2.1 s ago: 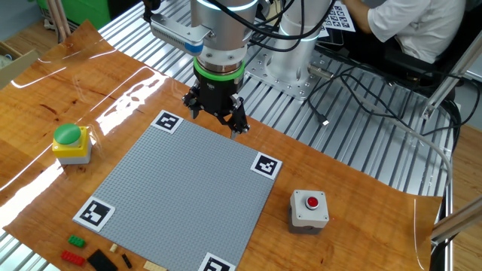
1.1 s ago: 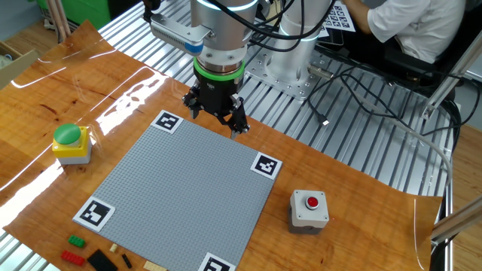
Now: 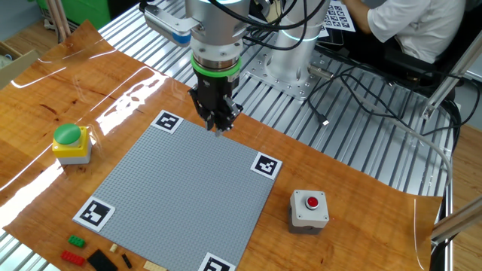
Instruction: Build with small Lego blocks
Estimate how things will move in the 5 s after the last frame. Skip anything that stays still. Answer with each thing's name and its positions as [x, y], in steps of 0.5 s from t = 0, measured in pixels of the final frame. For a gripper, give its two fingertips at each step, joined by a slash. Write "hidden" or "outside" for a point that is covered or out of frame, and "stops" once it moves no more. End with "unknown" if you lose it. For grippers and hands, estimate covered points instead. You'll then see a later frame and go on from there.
gripper: [222, 135]/[209, 126] [215, 133]/[215, 133] [207, 138]/[207, 138] [190, 151]/[190, 151] [179, 162]/[179, 162] [171, 174]/[171, 174] [161, 180]/[161, 180] [156, 188]/[156, 188] stops

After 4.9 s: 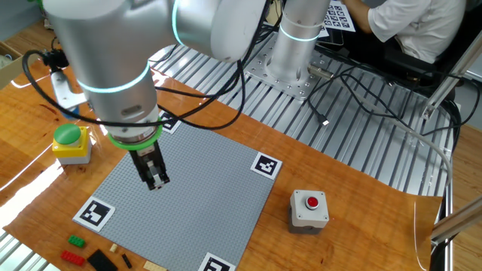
gripper: [158, 187]/[158, 187] [155, 189]/[155, 189] [135, 202]/[135, 202] [125, 211]/[125, 211] [107, 221]/[107, 221] [92, 233]/[95, 225] [83, 234]/[87, 226] [86, 234]/[89, 226] [82, 232]/[86, 224] stops

